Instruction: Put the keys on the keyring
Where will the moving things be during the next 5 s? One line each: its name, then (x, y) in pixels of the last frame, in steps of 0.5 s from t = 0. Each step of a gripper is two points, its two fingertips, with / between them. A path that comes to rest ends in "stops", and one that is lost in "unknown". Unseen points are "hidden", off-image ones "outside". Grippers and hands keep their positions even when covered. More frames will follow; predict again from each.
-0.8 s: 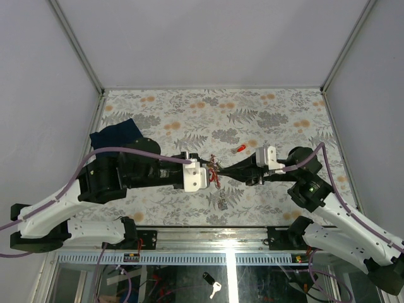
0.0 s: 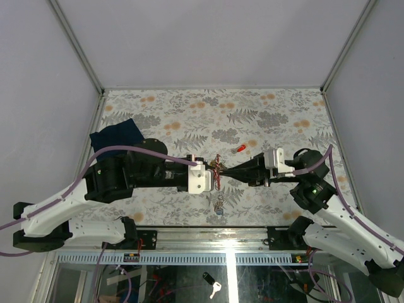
red-handled keyring with keys: (218, 180) (220, 182) (221, 179) (222, 175) (222, 171) (222, 164) (218, 162) (217, 163) (220, 162) (222, 171) (222, 184)
robot's left gripper: (216, 170)/(216, 178) (218, 173)/(218, 176) (218, 173)/(218, 174) (218, 169)/(219, 169) (219, 163)/(219, 164) (218, 158)/(218, 158) (216, 155)/(216, 156) (216, 154)/(216, 155) (212, 148)/(215, 157) (179, 122)/(187, 130) (164, 121)/(176, 127)
robot's right gripper: (220, 172)/(220, 172) (220, 173)/(220, 173) (221, 172)/(221, 172) (222, 166)/(222, 166) (222, 159)/(222, 159) (220, 151)/(220, 151) (219, 150)/(219, 150) (217, 151)/(217, 151) (220, 149)/(220, 149) (229, 160)/(229, 160) (222, 170)/(222, 170)

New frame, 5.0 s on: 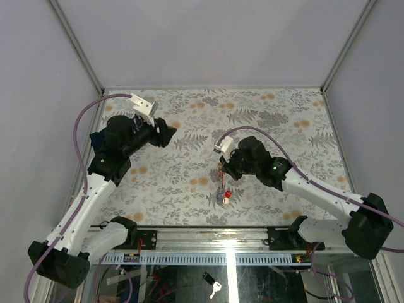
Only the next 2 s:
red-handled keyring with keys: (222, 184) (213, 188) stops
robot's left gripper: (164, 121)/(175, 127) (160, 123)/(172, 128) (153, 127)/(166, 130) (143, 131)/(160, 126) (134, 136)/(154, 133)
robot's right gripper: (222, 170)/(222, 170) (204, 178)/(204, 178) (187, 186)/(193, 176) (237, 136)/(254, 133) (270, 145)/(293, 142)

